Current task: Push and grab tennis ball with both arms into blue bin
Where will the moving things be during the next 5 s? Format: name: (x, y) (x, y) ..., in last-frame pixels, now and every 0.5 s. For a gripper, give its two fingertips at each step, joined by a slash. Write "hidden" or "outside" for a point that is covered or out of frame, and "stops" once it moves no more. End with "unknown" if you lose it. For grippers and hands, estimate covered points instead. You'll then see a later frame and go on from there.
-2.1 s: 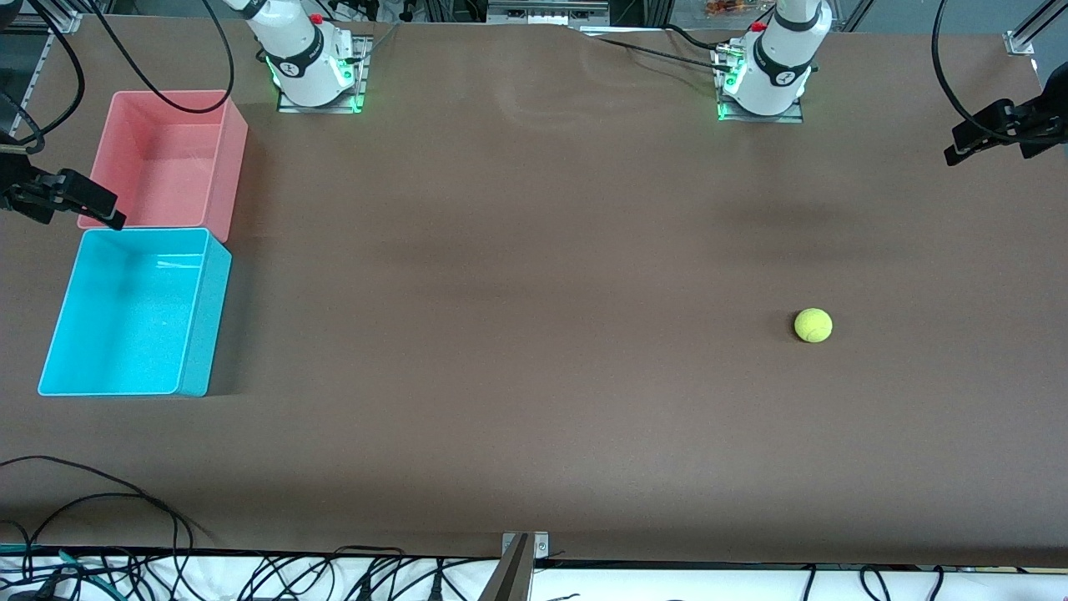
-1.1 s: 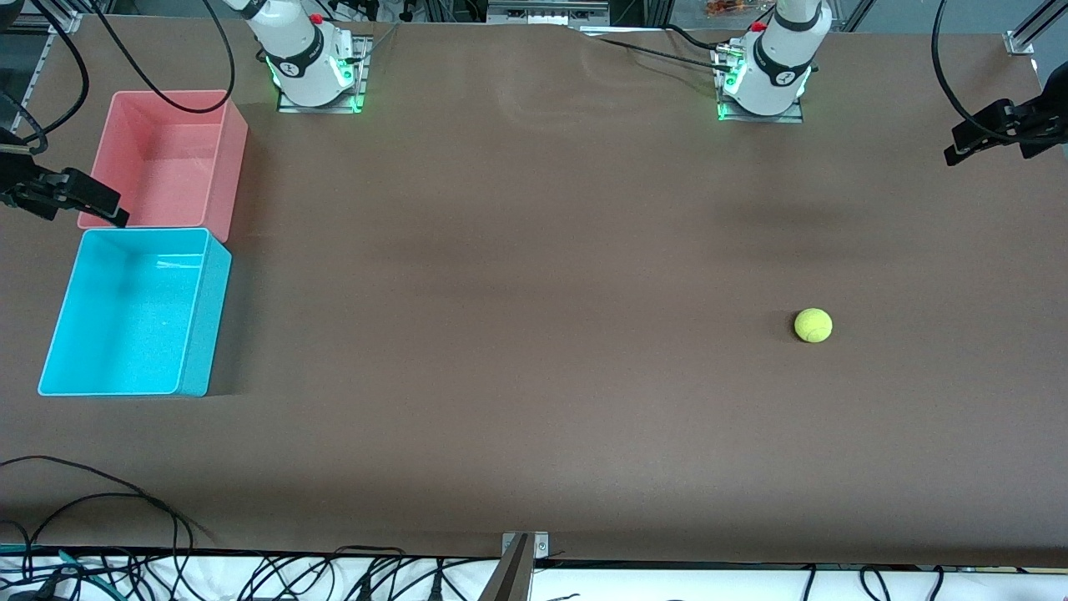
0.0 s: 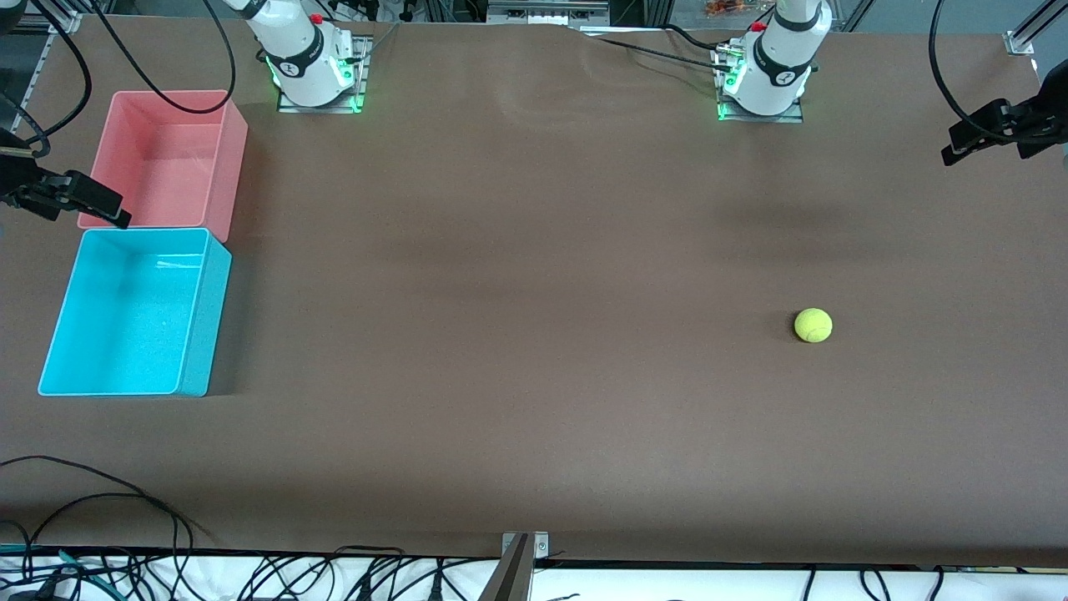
robot's right gripper: (60, 215)/(124, 222) (60, 215)/(124, 222) (60, 214)/(125, 222) (67, 210)/(129, 223) (80, 210)/(140, 224) stops

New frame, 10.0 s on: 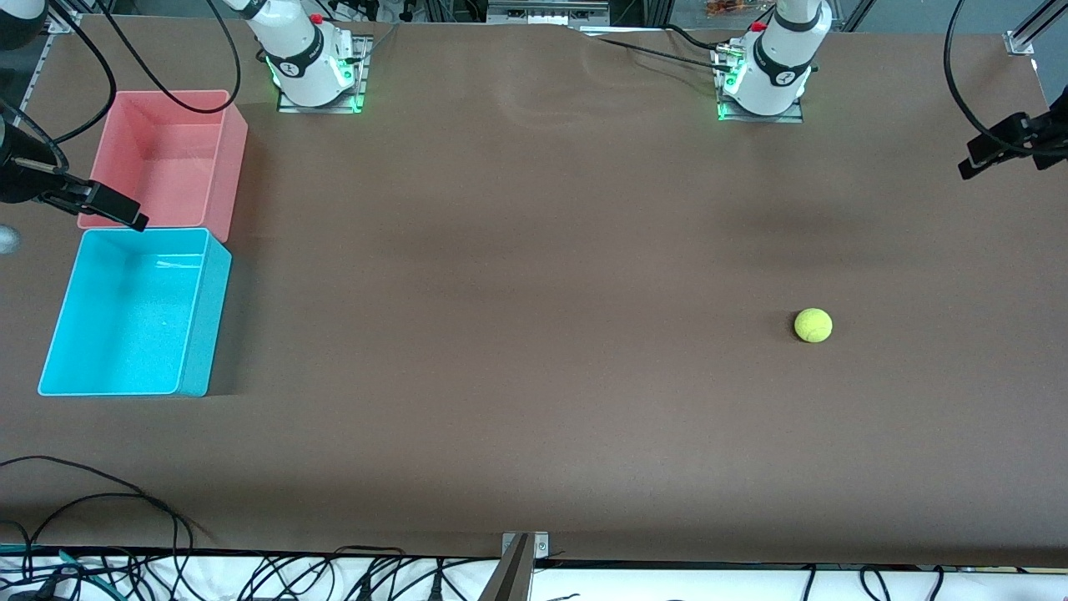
robot's left gripper: (964, 172)/(1032, 164) (953, 206)/(1016, 196) (918, 231)/(974, 222) (879, 248)/(925, 241) (881, 250)/(895, 248) (882, 251)/(883, 251) (883, 260)/(884, 260) (878, 267)/(878, 267) (862, 274)/(862, 275) (858, 289)/(858, 289) (853, 306)/(853, 306)

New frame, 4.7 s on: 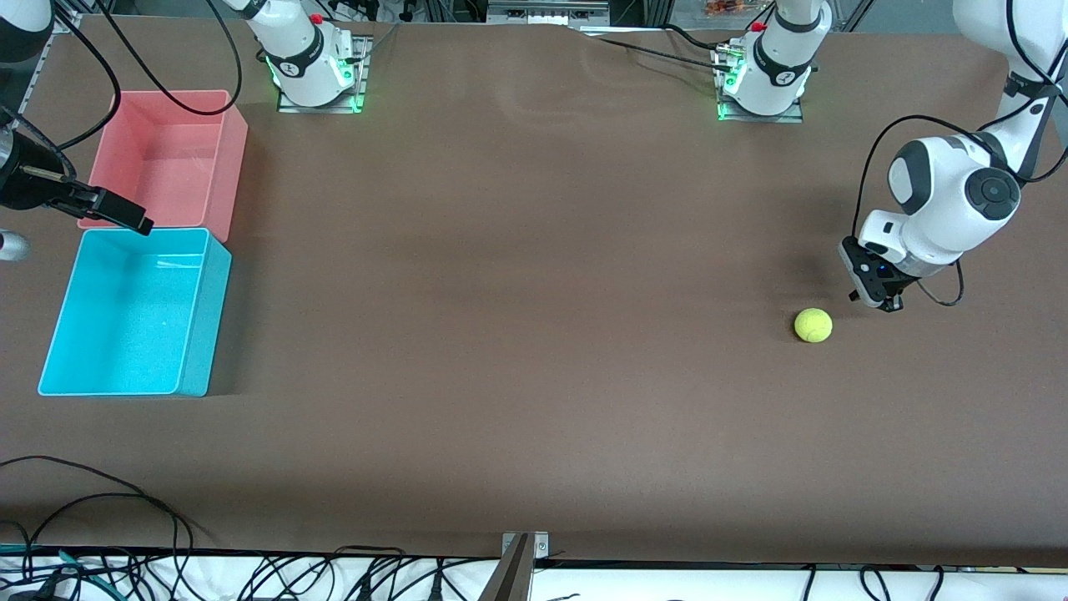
yellow-green tennis ball: (813, 326) (813, 326) (813, 326) (771, 331) (704, 339) (638, 341) (579, 338) (534, 331) (500, 321) (482, 317) (480, 312)
robot's left gripper: (856, 297)/(857, 297) (849, 314)/(850, 314) (837, 325)/(837, 326) (810, 331)/(810, 331) (776, 342)/(776, 342) (811, 342)/(812, 343) (897, 290)/(925, 308) (918, 272)/(975, 302) (977, 237)/(1048, 261) (997, 195)/outside (977, 129)/(1059, 123)
robot's right gripper: (87, 213)/(146, 228) (88, 213)/(147, 228) (89, 214)/(148, 229) (91, 216)/(150, 231) (97, 220)/(155, 236) (97, 225)/(155, 239) (98, 238)/(155, 253) (136, 275)/(189, 287) (187, 296)/(239, 298) (243, 317)/(294, 310) (292, 336)/(340, 327)

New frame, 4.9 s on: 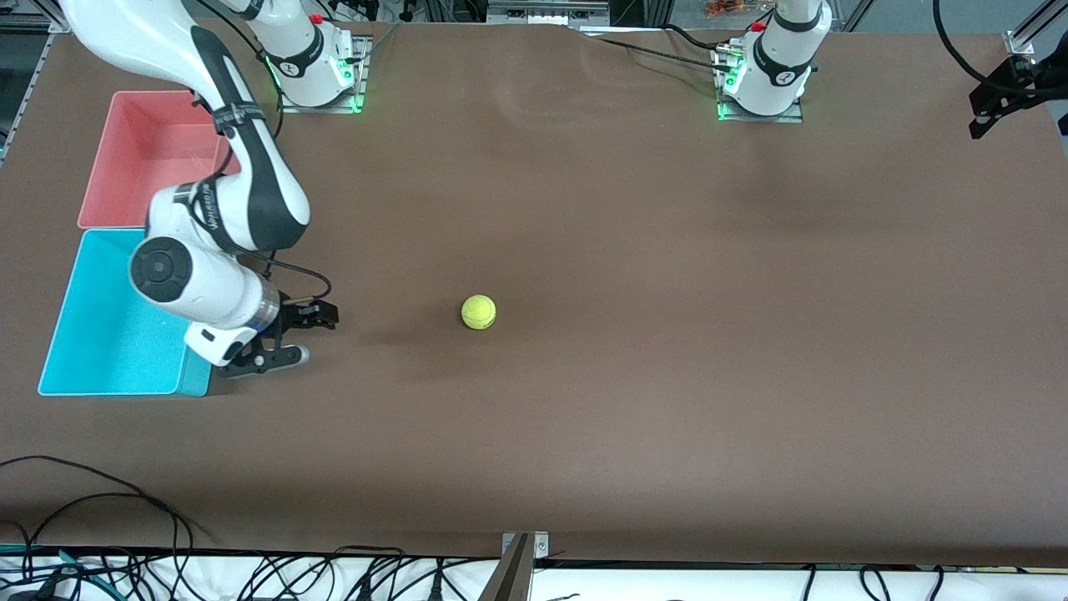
yellow-green tennis ball: (479, 312) (484, 311) (483, 311) (483, 311) (482, 311) (483, 311) (479, 315) (446, 332) (365, 355) (284, 339) (179, 317)
robot's left gripper: (976, 133)/(1058, 130) (967, 141)/(1037, 129) (974, 142)/(1034, 132) (930, 145)/(1001, 135) (949, 151)/(1016, 139) stops
robot's right gripper: (282, 334)/(330, 325) (351, 330)/(398, 325) (403, 314)/(448, 311) (429, 314)/(473, 313) (448, 314)/(491, 314) (456, 312)/(498, 312) (469, 312)/(498, 314) (427, 329)/(457, 332) (350, 351)/(381, 358) (269, 336)/(303, 344) (162, 312)/(199, 316)

